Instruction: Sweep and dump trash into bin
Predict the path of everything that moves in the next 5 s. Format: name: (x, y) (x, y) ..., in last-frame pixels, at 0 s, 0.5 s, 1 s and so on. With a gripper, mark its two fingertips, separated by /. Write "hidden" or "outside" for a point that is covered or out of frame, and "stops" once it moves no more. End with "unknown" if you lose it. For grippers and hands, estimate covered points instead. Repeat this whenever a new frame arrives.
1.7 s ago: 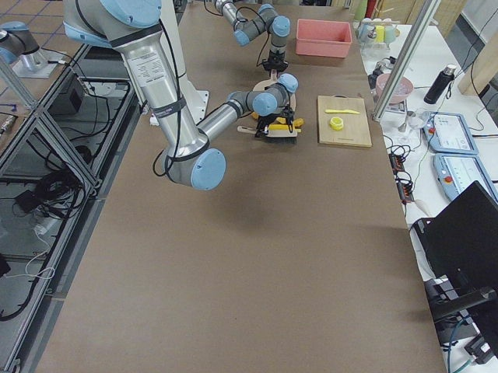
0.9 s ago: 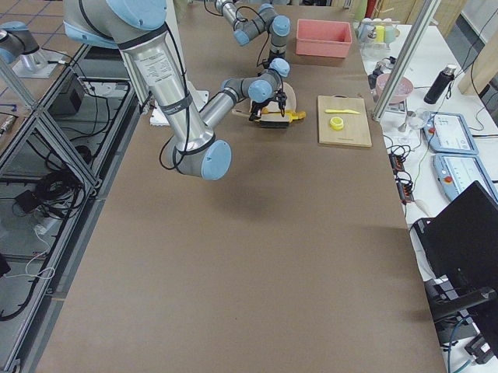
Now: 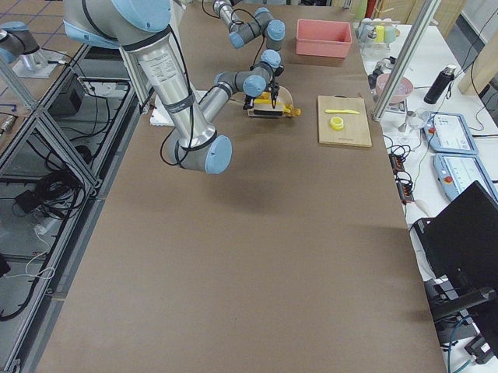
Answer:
beige hand brush with black bristles: (260, 108) (262, 106) (265, 104) (267, 102) (272, 111) (276, 120) (279, 120) (283, 120) (280, 112) (277, 105) (282, 104)
beige dustpan: (271, 99) (271, 99) (270, 99) (270, 99) (270, 99) (270, 99) (270, 99) (271, 99) (270, 98) (271, 94) (282, 76)
yellow toy corn cob: (269, 103) (270, 105) (271, 107) (271, 109) (270, 108) (269, 107) (268, 105) (267, 104) (266, 103) (268, 100) (282, 83)
knobbly toy ginger root: (291, 111) (291, 113) (290, 114) (290, 116) (288, 115) (286, 113) (287, 111) (287, 110) (289, 112) (292, 111) (304, 91)
robot's right gripper: (245, 105)/(244, 109) (246, 101)/(245, 105) (249, 101)/(248, 105) (250, 100)/(250, 104) (253, 100)/(252, 104) (261, 122)/(261, 126) (267, 128)/(268, 132) (267, 122)/(268, 126) (264, 112)/(265, 116) (258, 105)/(259, 109) (259, 103)/(260, 107)

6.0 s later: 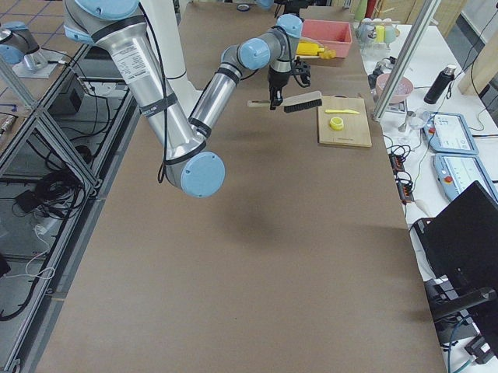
beige hand brush with black bristles: (290, 102) (295, 102) (300, 102) (301, 102) (301, 101) (301, 100) (300, 99) (299, 99) (299, 100) (297, 125) (295, 150)
beige dustpan: (303, 43) (308, 25) (312, 7) (311, 2) (310, 3) (313, 3) (314, 2) (315, 2) (315, 2) (306, 22) (297, 41)
yellow toy corn cob: (308, 49) (309, 28) (310, 8) (309, 3) (307, 8) (306, 23) (305, 30) (304, 33) stops
knobbly toy ginger root: (326, 54) (330, 31) (334, 9) hidden hidden hidden hidden hidden hidden hidden hidden
orange-brown toy potato: hidden hidden hidden hidden hidden (309, 10) (309, 16) (309, 25) (309, 33) stops
robot's left gripper: (291, 41)/(285, 41) (300, 14)/(294, 14) outside outside outside outside outside outside outside outside (298, 14)/(292, 15)
robot's right gripper: (271, 105)/(272, 109) (280, 110)/(281, 115) (281, 108)/(282, 113) (281, 106)/(282, 111) (281, 106)/(282, 110) (281, 105)/(282, 109) (279, 104)/(281, 109) (277, 103)/(279, 108) (279, 104)/(280, 109) (279, 116)/(280, 121) (281, 148)/(281, 153)

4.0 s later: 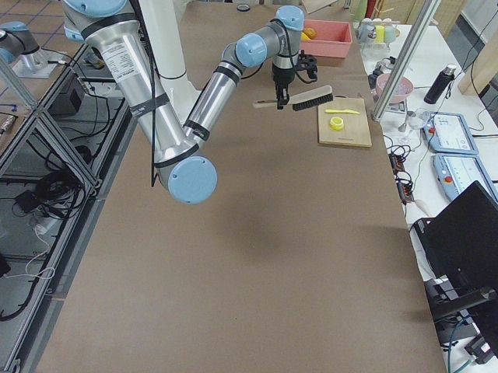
beige hand brush with black bristles: (299, 99) (297, 124) (295, 148) (293, 170) (287, 173) (282, 173) (277, 172) (276, 180) (275, 184) (272, 186) (269, 187)
beige dustpan: (315, 2) (306, 21) (297, 40) (288, 58) (279, 69) (277, 73) stops
robot's left gripper: outside outside (298, 12)/(292, 14) (287, 42)/(281, 43) (281, 53)/(275, 53) (281, 56)/(272, 57) (284, 59)/(269, 60) (284, 61)/(269, 61) (284, 61)/(269, 61) (284, 59)/(269, 60) (299, 43)/(283, 47)
robot's right gripper: (279, 104)/(280, 109) (279, 115)/(280, 120) (281, 147)/(281, 151) (272, 170)/(272, 175) (268, 172)/(268, 176) (265, 170)/(265, 175) (258, 171)/(259, 175) (259, 179)/(259, 184) (260, 173)/(261, 185) (269, 163)/(271, 181) (280, 179)/(281, 199)

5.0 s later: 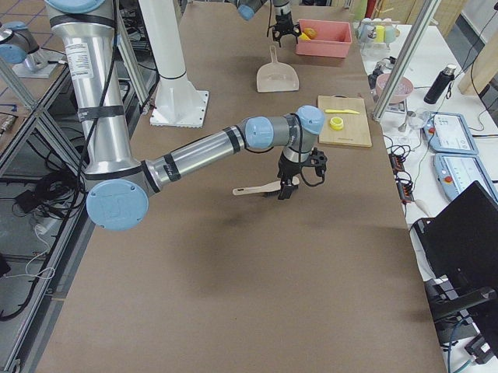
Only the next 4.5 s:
robot's left gripper: (297, 44)/(282, 48) (316, 17)/(304, 29) (318, 7)/(312, 19) (320, 2)/(315, 12) outside/(319, 8) outside/(315, 5) outside/(312, 6) outside/(310, 3) outside outside
robot's right gripper: (280, 178)/(281, 198) (281, 193)/(281, 215) (283, 211)/(283, 236) (287, 227)/(288, 254) (288, 238)/(289, 265) (288, 240)/(288, 268) (284, 244)/(284, 271) (286, 249)/(285, 276) (293, 242)/(292, 269) (293, 234)/(291, 261)

